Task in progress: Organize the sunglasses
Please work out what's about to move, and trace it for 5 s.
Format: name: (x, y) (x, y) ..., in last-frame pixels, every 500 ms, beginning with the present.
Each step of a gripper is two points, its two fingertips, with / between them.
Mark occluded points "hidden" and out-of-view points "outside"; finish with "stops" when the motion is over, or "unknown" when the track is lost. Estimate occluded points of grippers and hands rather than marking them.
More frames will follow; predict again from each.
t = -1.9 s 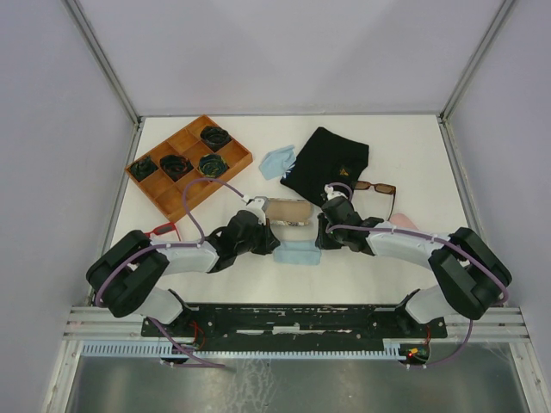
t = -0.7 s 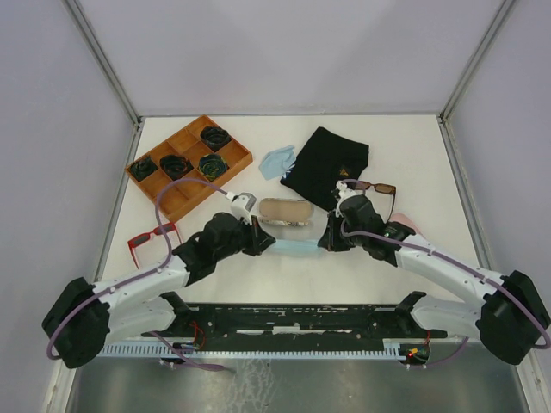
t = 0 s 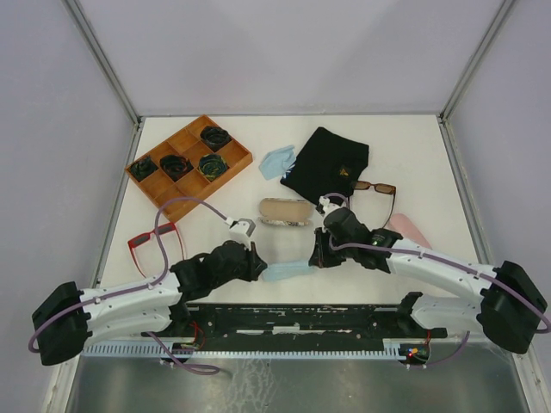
folded light blue cloth: (288, 270) (284, 238) (283, 221) (285, 217) (286, 213) stops
robot's left gripper: (265, 264)/(265, 264) (260, 225)/(260, 225) (260, 210)/(260, 210) (267, 201)/(267, 201) (267, 202)/(267, 202) (267, 200)/(267, 200) (266, 199)/(266, 199) (265, 199)/(265, 199) (266, 199)/(266, 199) (262, 198)/(266, 199) (259, 196)/(265, 196)
robot's right gripper: (310, 262)/(310, 262) (306, 224)/(306, 224) (303, 214)/(303, 214) (306, 209)/(306, 209) (305, 207)/(305, 207) (304, 204)/(304, 204) (306, 202)/(306, 202) (306, 202)/(306, 202) (305, 201)/(306, 201) (304, 198)/(310, 198) (309, 197)/(318, 197)

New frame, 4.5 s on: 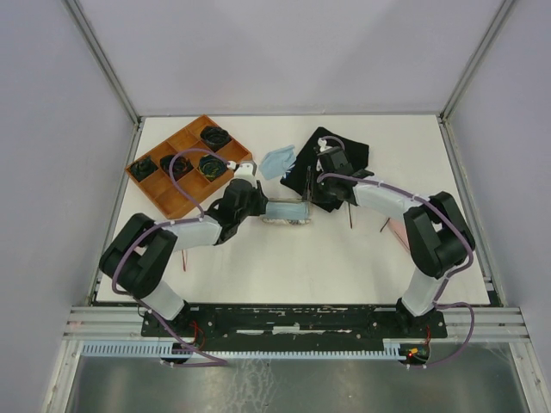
brown sunglasses: (373, 200) (373, 200) (373, 200) (373, 200) (373, 200) (373, 200) (373, 200) (373, 199) (371, 199) (355, 217) (338, 235)
robot's left gripper: (262, 198)/(266, 198) (259, 195)/(265, 195) (250, 196)/(257, 196) (242, 203)/(249, 202) (238, 206)/(246, 205) (238, 207)/(245, 206) (233, 206)/(241, 205) (232, 210)/(240, 209) stops
robot's right gripper: (304, 198)/(311, 198) (310, 198)/(318, 197) (314, 203)/(321, 202) (312, 207)/(319, 206) (310, 217)/(316, 216) (303, 226)/(309, 225) (335, 204)/(350, 202) (350, 203)/(359, 202) (351, 201)/(351, 201) (350, 200)/(350, 200) (317, 245)/(317, 245)

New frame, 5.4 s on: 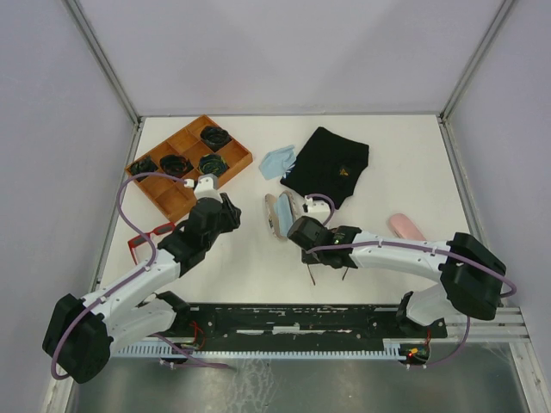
robot's right gripper: (306, 254)/(308, 253) (317, 232)/(326, 231) (322, 226)/(334, 221) (320, 228)/(330, 220) (322, 234)/(330, 226) (324, 232)/(329, 228) (338, 229)/(341, 226) (334, 230)/(342, 225) (330, 229)/(336, 225) (328, 231)/(335, 226) (325, 231)/(333, 225)

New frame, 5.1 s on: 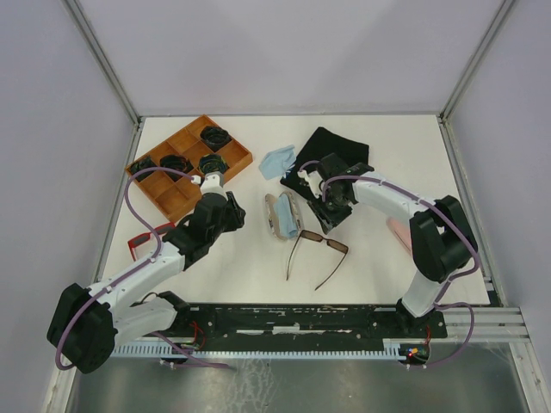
brown sunglasses: (319, 253) (319, 253) (319, 253) (318, 252) (318, 251) (315, 248) (317, 242) (320, 235) (320, 225) (320, 213) (322, 213)
robot's left gripper: (235, 213)/(243, 211) (235, 212)/(243, 211) (235, 213)/(243, 211) (235, 212)/(243, 211) (235, 213)/(243, 211) (235, 213)/(243, 211) (236, 213)/(244, 211) (243, 200)/(251, 198) (279, 198)/(288, 199) (288, 207)/(297, 209) (301, 210)/(310, 212)
robot's right gripper: (324, 232)/(332, 226) (323, 234)/(329, 230) (323, 238)/(329, 234) (323, 240)/(326, 238) (322, 240)/(327, 237) (323, 239)/(325, 237) (327, 237)/(327, 237) (329, 228)/(329, 228) (332, 213)/(332, 213) (332, 204)/(332, 204) (327, 204)/(327, 204)

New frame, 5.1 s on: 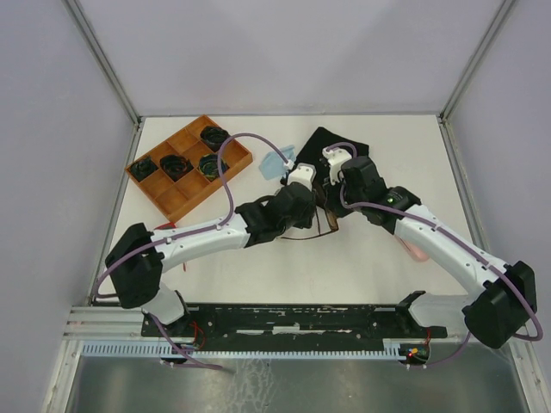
brown sunglasses: (323, 213) (325, 213) (351, 188) (343, 191) (334, 195) (330, 199) (338, 200) (338, 213) (338, 216) stops
robot's left gripper: (304, 210)/(313, 212) (310, 208)/(319, 211) (297, 201)/(307, 204) (295, 208)/(306, 212) (303, 195)/(317, 200) (308, 192)/(322, 197) (275, 190)/(293, 194) (258, 195)/(277, 196) (261, 206)/(279, 207) (269, 207)/(284, 208) (272, 209)/(286, 210)
robot's right gripper: (326, 205)/(326, 205) (328, 207)/(328, 207) (359, 187)/(359, 187) (351, 184)/(351, 184) (339, 192)/(339, 192) (330, 198)/(330, 198) (340, 199)/(340, 199) (341, 213)/(341, 213) (340, 216)/(340, 216) stops

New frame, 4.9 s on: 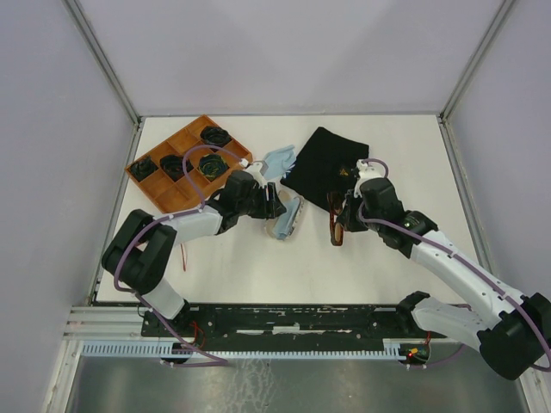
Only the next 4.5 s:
folded light blue cloth: (287, 219) (293, 219) (300, 220) (305, 220) stops
patterned glasses case with tan lining: (285, 216) (292, 217) (298, 219) (304, 220) stops
brown sunglasses: (337, 219) (332, 219) (329, 221) (326, 216) (321, 210) (316, 212) (314, 214) stops
robot's left gripper: (272, 209)/(286, 210) (278, 212)/(289, 214) (288, 211)/(298, 213) (296, 213)/(306, 215) (297, 214)/(307, 216) (298, 211)/(308, 214) stops
robot's right gripper: (339, 218)/(339, 218) (335, 218)/(335, 218) (330, 221)/(330, 221) (332, 218)/(332, 218) (324, 211)/(324, 211) (316, 213)/(316, 213) (314, 214)/(314, 214) stops

